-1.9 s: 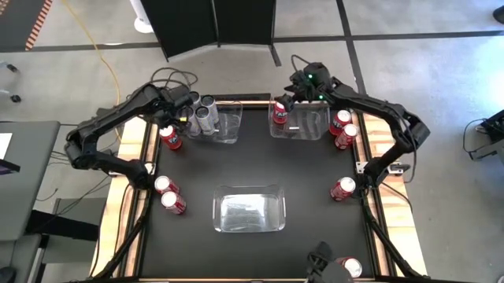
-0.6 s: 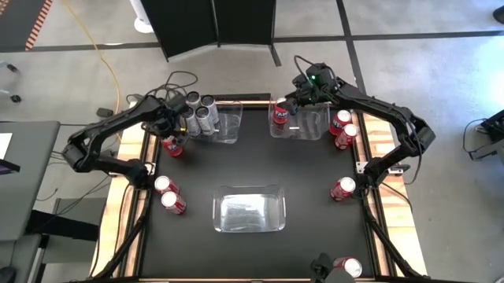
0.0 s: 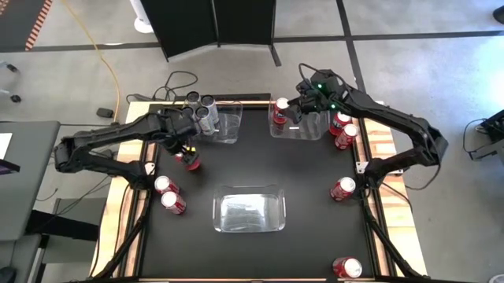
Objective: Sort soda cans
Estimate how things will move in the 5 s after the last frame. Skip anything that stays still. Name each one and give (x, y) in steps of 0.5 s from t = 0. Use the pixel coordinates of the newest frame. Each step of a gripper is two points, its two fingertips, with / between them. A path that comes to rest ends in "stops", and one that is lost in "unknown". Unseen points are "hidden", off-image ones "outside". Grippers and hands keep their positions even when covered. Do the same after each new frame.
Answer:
red soda can: (188, 159) (202, 160) (224, 154) (240, 151) (247, 152) (249, 153) (249, 153) (249, 153) (250, 153) (250, 153) (250, 148)
robot's left gripper: (180, 149)/(191, 158) (194, 150)/(204, 159) (217, 142)/(225, 153) (236, 137)/(242, 150) (243, 140)/(247, 154) (249, 141)/(251, 157) (236, 136)/(238, 153) (239, 142)/(241, 159) (244, 141)/(246, 158) (243, 142)/(247, 158) (239, 132)/(246, 148)
robot's right gripper: (278, 111)/(287, 103) (278, 126)/(286, 118) (282, 135)/(291, 126) (283, 142)/(292, 132) (283, 142)/(292, 131) (283, 141)/(292, 129) (259, 147)/(264, 132) (253, 154)/(257, 138) (250, 155)/(253, 138) (245, 154)/(248, 138) (245, 151)/(248, 140)

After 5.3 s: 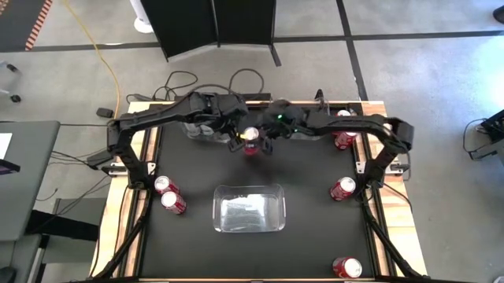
red soda can: (251, 141) (275, 117) (281, 118) (278, 123) stops
robot's left gripper: (234, 122)/(242, 139) (231, 115)/(240, 132) (231, 112)/(241, 129) (231, 113)/(241, 129) (231, 113)/(240, 129) (230, 111)/(240, 127) (230, 112)/(240, 127) (230, 112)/(240, 127) (230, 109)/(240, 125) (229, 111)/(239, 127) (234, 107)/(244, 123)
robot's right gripper: (248, 140)/(251, 128) (274, 111)/(280, 100) (278, 117)/(285, 107) (274, 123)/(280, 114) (272, 124)/(278, 114) (272, 126)/(278, 115) (274, 122)/(282, 113) (278, 118)/(287, 109) (275, 121)/(283, 112) (277, 119)/(287, 110) (319, 110)/(337, 109)

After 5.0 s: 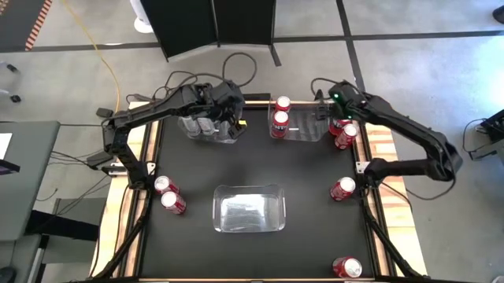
red soda can: (339, 123) (339, 123) (339, 123) (339, 123) (337, 118) (330, 107) (323, 97) (307, 105) (297, 111) stops
robot's left gripper: (234, 107)/(244, 123) (234, 108)/(244, 123) (231, 110)/(240, 126) (229, 111)/(239, 127) (228, 112)/(237, 128) (228, 112)/(237, 128) (228, 111)/(237, 127) (229, 111)/(239, 126) (228, 109)/(239, 124) (229, 110)/(241, 123) (250, 112)/(261, 126)
robot's right gripper: (319, 110)/(337, 109) (332, 116)/(351, 117) (334, 116)/(353, 119) (334, 116)/(352, 121) (336, 116)/(349, 121) (341, 103)/(354, 108) (328, 89)/(342, 90) (299, 106)/(312, 102) (293, 111)/(304, 104) (291, 105)/(307, 96) (319, 118)/(333, 110)

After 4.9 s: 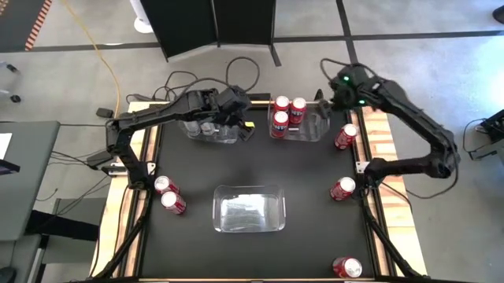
red soda can: (347, 267) (347, 267) (347, 267) (347, 267) (347, 267) (347, 267) (347, 267) (347, 267) (347, 265) (336, 246) (300, 193)
robot's left gripper: (243, 112)/(255, 126) (262, 125)/(270, 143) (272, 174)/(274, 197) (274, 187)/(278, 210) (286, 193)/(292, 216) (280, 198)/(286, 220) (275, 197)/(281, 220) (274, 197)/(279, 219) (273, 198)/(279, 220) (254, 181)/(263, 201) (229, 166)/(237, 186)
robot's right gripper: (313, 109)/(328, 101) (326, 148)/(337, 138) (332, 199)/(346, 187) (333, 244)/(346, 228) (351, 259)/(362, 241) (355, 265)/(368, 248) (352, 277)/(359, 255) outside/(358, 262) (347, 276)/(354, 260) (339, 258)/(346, 240) (304, 203)/(313, 188)

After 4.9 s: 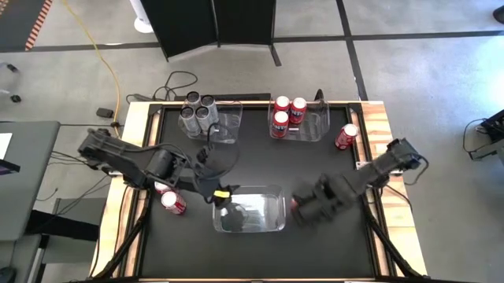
red soda can: (302, 204) (293, 149) (295, 138) (297, 128) (296, 122) (294, 124) stops
robot's left gripper: (232, 166)/(240, 186) (219, 165)/(229, 184) (217, 156)/(230, 173) (217, 145)/(231, 161) (209, 150)/(224, 164) (208, 152)/(223, 165) (207, 152)/(223, 164) (207, 125)/(223, 132) (241, 112)/(252, 116) (246, 119)/(254, 122) (245, 118)/(248, 120)
robot's right gripper: (306, 214)/(315, 198) (295, 161)/(306, 149) (302, 124)/(314, 115) (295, 127)/(305, 118) (290, 133)/(300, 124) (289, 131)/(299, 124) (288, 131)/(301, 122) (295, 121)/(309, 112) (307, 111)/(320, 101) (310, 105)/(323, 95) (309, 105)/(323, 96)

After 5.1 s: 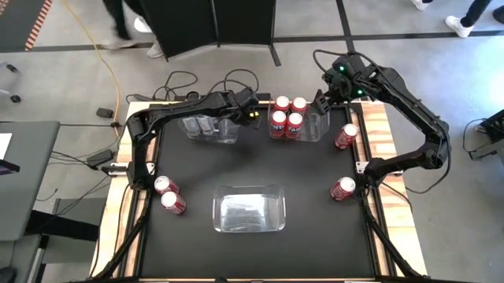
clear plastic bin: (213, 122) (213, 122) (213, 122) (215, 123) (221, 133) (222, 143) stops
slim silver can: (196, 106) (196, 106) (196, 106) (199, 106) (214, 111) (223, 121) stops
slim silver can: (210, 109) (210, 109) (210, 109) (213, 110) (224, 120) (228, 132) stops
slim silver can: (190, 121) (190, 121) (190, 121) (192, 120) (202, 123) (207, 127) stops
slim silver can: (205, 120) (205, 120) (205, 120) (206, 121) (213, 129) (215, 137) stops
robot's left gripper: (246, 119)/(250, 120) (241, 115)/(247, 117) (242, 115)/(246, 117) (244, 122)/(244, 122) (249, 143)/(249, 143) (237, 164)/(238, 164) (230, 169)/(231, 171) (214, 150)/(221, 154) (191, 155)/(199, 157) (199, 148)/(205, 148) (202, 152)/(206, 151)
robot's right gripper: (310, 105)/(323, 96) (309, 106)/(323, 97) (310, 108)/(324, 99) (310, 111)/(323, 102) (309, 113)/(322, 103) (309, 113)/(321, 103) (306, 116)/(318, 107) (301, 119)/(313, 110) (300, 121)/(311, 111) (301, 115)/(312, 106) (301, 116)/(312, 106)

